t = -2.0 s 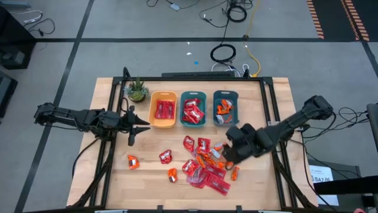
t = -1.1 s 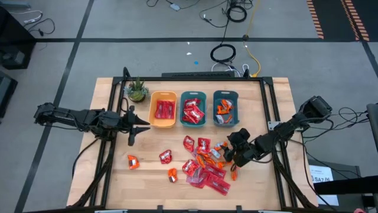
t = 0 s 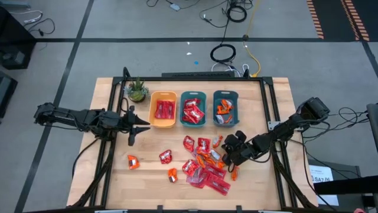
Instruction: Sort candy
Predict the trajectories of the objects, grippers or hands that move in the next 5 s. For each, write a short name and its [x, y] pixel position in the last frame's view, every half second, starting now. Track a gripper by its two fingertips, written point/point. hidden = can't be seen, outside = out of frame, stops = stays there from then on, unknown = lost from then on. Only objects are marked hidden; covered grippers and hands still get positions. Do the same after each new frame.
orange wrapped candy: [217, 141] [217, 141] [218, 141] [218, 142] [217, 145] [219, 125] [222, 109] [223, 107] [223, 109] stops
robot's right gripper: [221, 146]/[221, 146] [217, 146]/[220, 142] [214, 140]/[222, 134] [215, 140]/[218, 138] [215, 143]/[215, 143] [216, 122]/[216, 122] [221, 108]/[223, 107] [221, 105]/[226, 102] [220, 106]/[226, 101] [230, 114]/[235, 110] [231, 125]/[235, 122]

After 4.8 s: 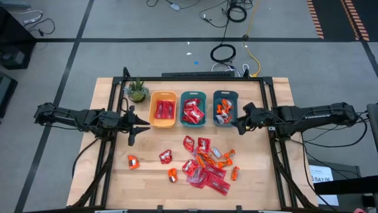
orange wrapped candy: [229, 154] [229, 154] [229, 154] [227, 154] hidden hidden hidden [221, 109] stops
robot's right gripper: [231, 123]/[235, 120] [230, 128]/[235, 125] [234, 152]/[235, 146] [229, 160]/[229, 153] [227, 156]/[227, 150] [225, 147]/[225, 145] [226, 109]/[227, 109] [222, 108]/[224, 107] [222, 105]/[230, 101] [232, 105]/[242, 102] [243, 126]/[255, 123]

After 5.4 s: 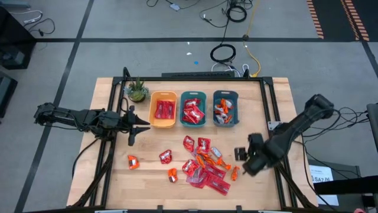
orange wrapped candy: [234, 173] hidden hidden hidden [227, 109] [225, 108] [222, 107] [220, 106] stops
robot's left gripper: [151, 124]/[151, 129] [150, 124]/[151, 129] [151, 124]/[151, 128] [151, 126]/[150, 130] [151, 126]/[150, 130] [150, 122]/[151, 126] [150, 115]/[151, 118] [150, 115]/[151, 119] [147, 113]/[151, 124] [147, 114]/[152, 126] [164, 126]/[170, 141]
robot's right gripper: [241, 154]/[253, 154] [231, 173]/[243, 173] [233, 177]/[238, 177] [238, 157]/[239, 157] [227, 113]/[227, 113] [224, 99]/[225, 98] [222, 103]/[227, 99] [225, 112]/[232, 108] [225, 118]/[232, 116] [228, 132]/[236, 129] [234, 145]/[241, 140]

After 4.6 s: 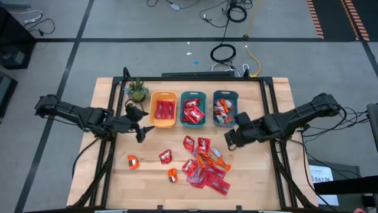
red Skittles packet: [190, 167] [190, 167] [190, 167] [190, 167] hidden hidden hidden hidden [179, 156] stops
robot's left gripper: [149, 114]/[155, 127] [168, 131]/[176, 146] [180, 163]/[192, 173] [187, 179]/[201, 184] [188, 173]/[201, 177] [185, 171]/[199, 175] [187, 175]/[201, 179] [176, 164]/[190, 166] [188, 169]/[202, 172] stops
robot's right gripper: [229, 134]/[236, 131] [237, 149]/[243, 144] [244, 161]/[249, 155] [248, 166]/[252, 159] stops

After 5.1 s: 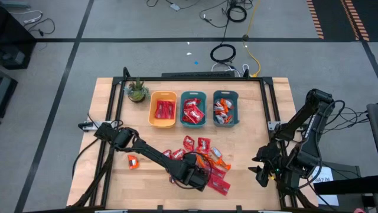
translucent red candy packet: hidden hidden hidden [180, 154] [174, 138] [169, 123] [165, 111] [165, 111] [165, 111] [164, 112] [164, 115]
robot's left gripper: [186, 167]/[199, 171] [187, 169]/[193, 170] [189, 170]/[190, 171] [178, 141]/[180, 142] [170, 116]/[172, 117] [161, 107]/[162, 108] [159, 107]/[161, 108] [159, 108]/[161, 110] [160, 108]/[162, 110] [163, 107]/[165, 109] [167, 107]/[170, 109]
robot's right gripper: [249, 167]/[252, 160] [248, 167]/[252, 159] [248, 167]/[251, 159] [246, 164]/[249, 157] [240, 158]/[245, 153] [233, 152]/[239, 148] [213, 143]/[219, 137] [206, 134]/[212, 128] [206, 135]/[212, 129] [203, 139]/[209, 133] [202, 141]/[208, 135]

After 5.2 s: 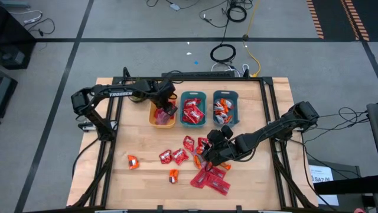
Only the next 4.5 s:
red Skittles packet: [203, 146] [203, 145] [204, 140] [205, 136] [201, 124] [192, 109] [190, 106] stops
robot's left gripper: [166, 107]/[170, 110] [165, 101]/[168, 106] [163, 112]/[163, 118] [163, 117]/[162, 123] stops
robot's right gripper: [202, 141]/[208, 135] [200, 141]/[205, 135] [201, 145]/[206, 139] [206, 140]/[207, 139] [202, 122]/[202, 122] [195, 100]/[196, 99] [192, 101]/[197, 96] [189, 117]/[194, 112] [188, 143]/[192, 135] [188, 145]/[195, 136]

